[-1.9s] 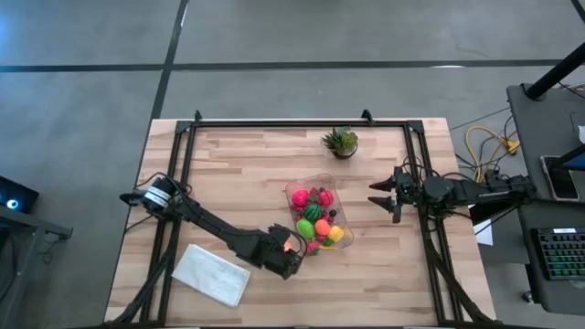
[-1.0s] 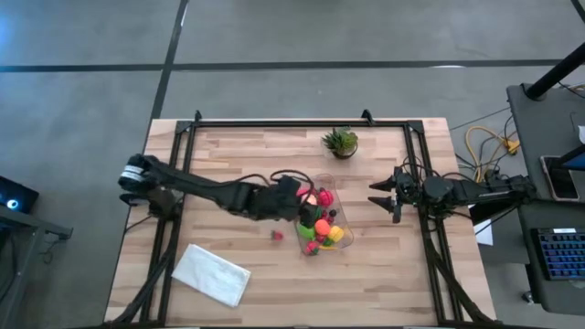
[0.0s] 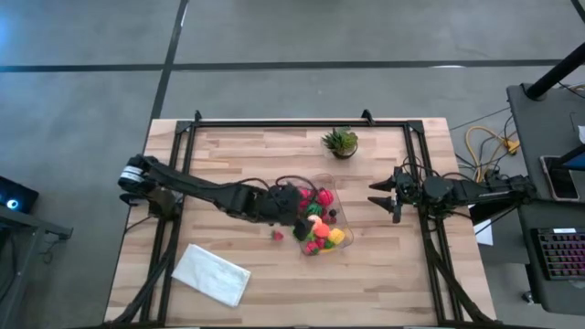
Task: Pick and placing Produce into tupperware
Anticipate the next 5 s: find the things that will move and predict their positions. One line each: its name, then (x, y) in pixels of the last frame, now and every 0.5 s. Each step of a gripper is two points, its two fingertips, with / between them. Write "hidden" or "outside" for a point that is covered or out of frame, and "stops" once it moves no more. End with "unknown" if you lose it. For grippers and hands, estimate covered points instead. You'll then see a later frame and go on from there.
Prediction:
red toy strawberry: (277, 236) hidden hidden hidden hidden hidden (290, 234) (316, 222) (335, 223) stops
robot's left gripper: (301, 205)/(316, 220) (278, 226)/(283, 249) (278, 227)/(282, 248) (278, 226)/(283, 247) (277, 226)/(283, 246) (277, 230)/(281, 241) (288, 231)/(290, 237) (313, 212)/(317, 219) (316, 200)/(328, 209) (301, 196)/(309, 212) (276, 195)/(266, 211)

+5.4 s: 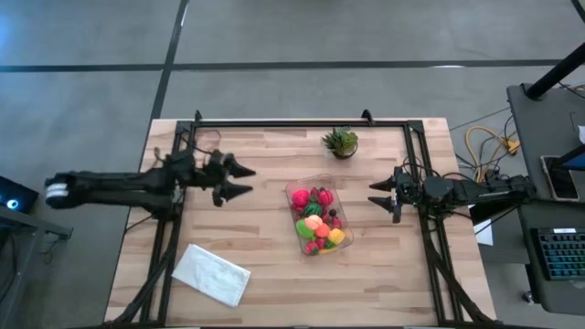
robot's left gripper: (257, 175)/(254, 189) (245, 176)/(242, 190) (241, 182)/(239, 197) (235, 183)/(235, 198) stops

